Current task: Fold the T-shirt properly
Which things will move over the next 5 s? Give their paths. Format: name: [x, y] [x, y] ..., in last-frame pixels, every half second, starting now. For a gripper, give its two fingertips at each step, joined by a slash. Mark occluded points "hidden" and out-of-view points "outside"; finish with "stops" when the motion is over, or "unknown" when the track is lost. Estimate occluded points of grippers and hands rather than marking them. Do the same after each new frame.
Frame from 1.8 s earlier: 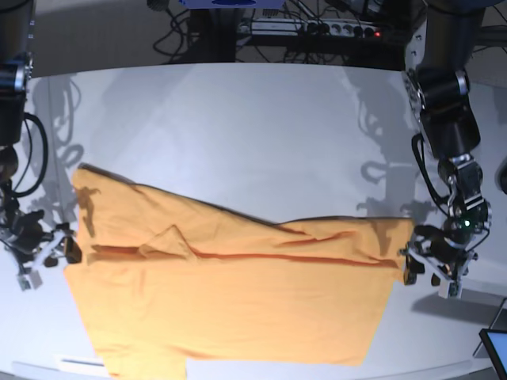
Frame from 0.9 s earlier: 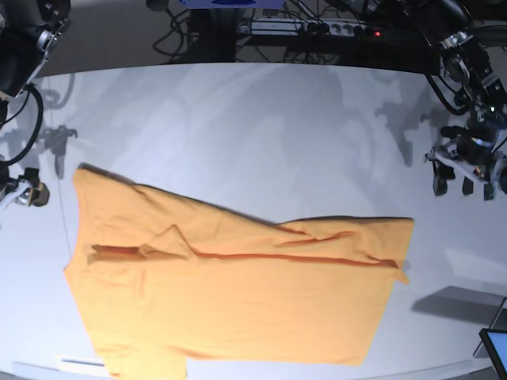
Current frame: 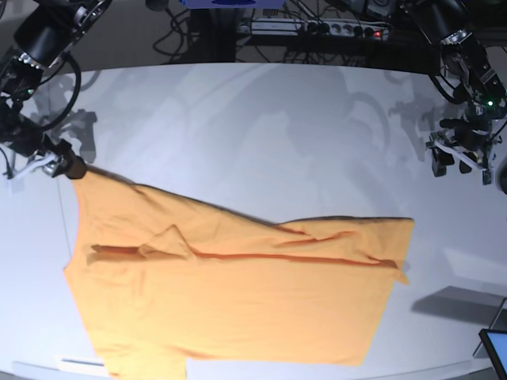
orange T-shirt: [225, 283] [225, 283] [225, 283] [225, 283] [225, 283] [225, 283] [225, 283] [225, 283] [226, 282] [228, 269] [218, 252]
robot's left gripper: [456, 170]/[433, 172] [448, 183]/[425, 185] [455, 214]/[454, 214] [432, 224]/[432, 224] [432, 241]/[432, 241] [421, 253]/[421, 253] [421, 256]/[421, 256] [393, 248]/[393, 248] [389, 238]/[389, 238] [407, 212]/[406, 212] [417, 181]/[417, 181]
robot's right gripper: [81, 176]/[66, 165] [82, 178]/[68, 166] [94, 194]/[93, 194] [121, 188]/[121, 188] [116, 219]/[115, 219] [145, 224]/[144, 224] [149, 250]/[149, 250] [133, 242]/[132, 242] [136, 237]/[136, 237] [136, 216]/[135, 216] [114, 187]/[114, 188]

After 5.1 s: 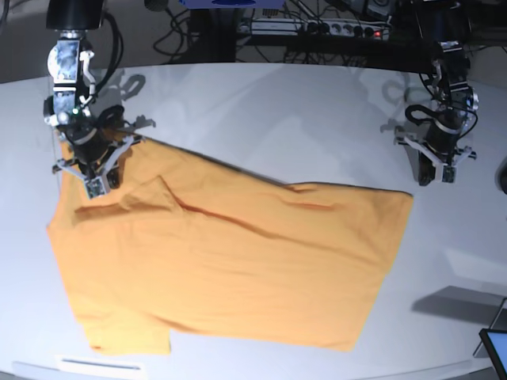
orange T-shirt: [215, 249] [214, 247] [213, 246] [213, 245] [215, 241] [218, 238] [218, 236] [218, 236] [218, 235] [218, 233] [219, 230]
robot's left gripper: [418, 176]/[418, 176] [430, 195]/[430, 195] [399, 237]/[398, 237] [365, 238]/[365, 238] [397, 199]/[397, 199] [413, 182]/[413, 182] [433, 177]/[433, 177] [402, 216]/[402, 216] [381, 215]/[381, 215] [395, 185]/[395, 185] [411, 209]/[410, 209]
robot's right gripper: [115, 182]/[115, 182] [115, 176]/[114, 176] [115, 180]/[114, 180] [115, 184]/[115, 184] [115, 184]/[114, 184] [115, 177]/[115, 177] [115, 175]/[115, 175] [115, 174]/[115, 174] [115, 174]/[115, 174] [116, 169]/[116, 169] [116, 167]/[116, 167]

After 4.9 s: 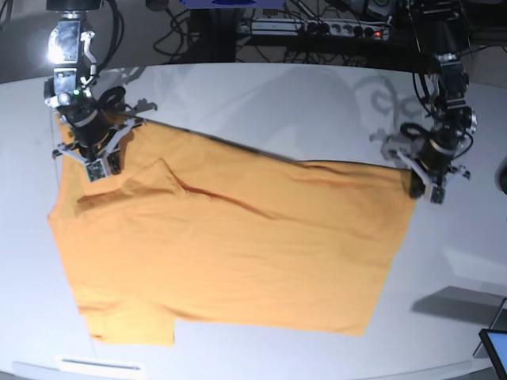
orange T-shirt: [219, 230] [219, 230] [220, 230] [228, 219] [235, 208] [235, 209] [235, 209] [235, 209] [234, 206] stops
robot's left gripper: [411, 196]/[411, 196] [385, 230]/[385, 230] [381, 216]/[381, 216] [405, 183]/[405, 183] [405, 159]/[404, 159] [423, 160]/[423, 160] [412, 214]/[412, 214] [400, 200]/[399, 200] [402, 182]/[402, 182] [406, 163]/[406, 163] [414, 140]/[414, 140]
robot's right gripper: [116, 167]/[116, 167] [116, 167]/[116, 168] [121, 173]/[121, 173] [124, 156]/[123, 156] [118, 148]/[118, 148] [117, 152]/[117, 152] [117, 153]/[117, 153] [117, 153]/[117, 153] [117, 150]/[117, 150] [114, 145]/[114, 145] [114, 144]/[113, 144]

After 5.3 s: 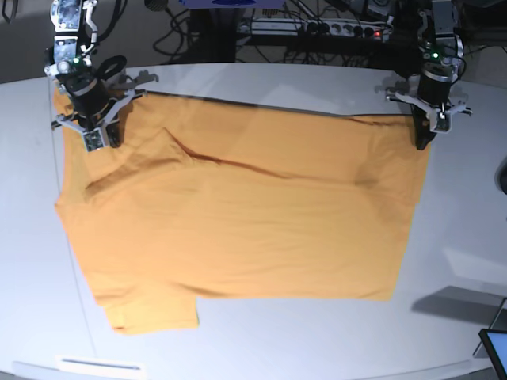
orange T-shirt: [234, 203] [232, 203] [231, 203] [231, 203] [231, 203] [231, 202] [232, 201] [234, 198] [237, 195] [241, 192] [247, 189]
robot's left gripper: [414, 142]/[413, 142] [423, 168]/[423, 168] [406, 184]/[406, 184] [387, 185]/[380, 183] [387, 178]/[387, 178] [385, 167]/[385, 167] [392, 157]/[392, 157] [389, 150]/[388, 150] [388, 136]/[388, 136] [398, 123]/[398, 123] [401, 131]/[401, 131]
robot's right gripper: [114, 142]/[113, 142] [113, 143]/[101, 147] [113, 164]/[96, 169] [113, 163]/[96, 168] [113, 162]/[96, 168] [113, 161]/[96, 166] [112, 158]/[96, 163] [112, 159]/[96, 164] [112, 159]/[95, 164] [112, 163]/[95, 168] [111, 157]/[95, 162]

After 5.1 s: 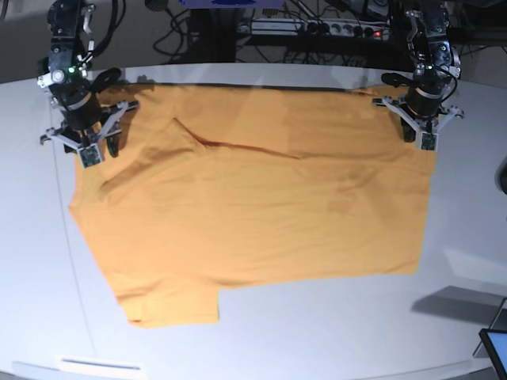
robot's left gripper: [401, 131]/[401, 131] [411, 141]/[410, 141] [411, 136]/[411, 136] [414, 141]/[414, 141] [418, 145]/[401, 142] [456, 161]/[434, 159] [472, 187]/[451, 188] [479, 206]/[459, 208] [468, 230]/[447, 229] stops
robot's right gripper: [112, 155]/[96, 160] [112, 145]/[111, 146] [115, 139]/[115, 139] [114, 139]/[113, 139] [105, 147]/[105, 147] [88, 174]/[87, 174] [92, 217]/[83, 220] [108, 242]/[84, 253] [110, 253]/[87, 265] [125, 253]/[104, 262] [104, 270]/[84, 274]

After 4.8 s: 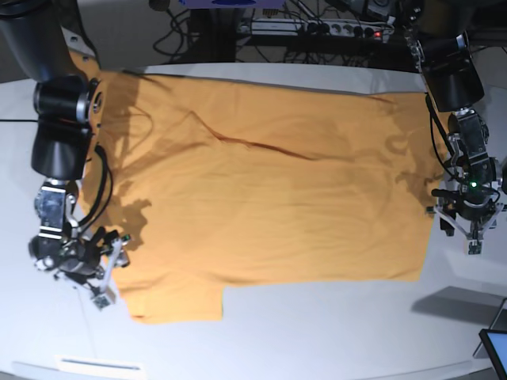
robot's left gripper: [467, 229]/[447, 230] [466, 228]/[446, 229] [464, 224]/[445, 224] [464, 224]/[445, 224] [465, 224]/[446, 224] [465, 224]/[446, 224] [465, 224]/[446, 224] [465, 223]/[446, 224] [464, 219]/[445, 220] [465, 221]/[445, 221] [470, 234]/[451, 237]
robot's right gripper: [123, 263]/[102, 272] [101, 269]/[81, 272] [107, 265]/[88, 267] [117, 262]/[97, 264] [120, 277]/[100, 278] [120, 269]/[100, 270] [112, 266]/[93, 267] [113, 264]/[93, 265] [129, 262]/[110, 264] [119, 261]/[118, 261] [119, 260]/[119, 260]

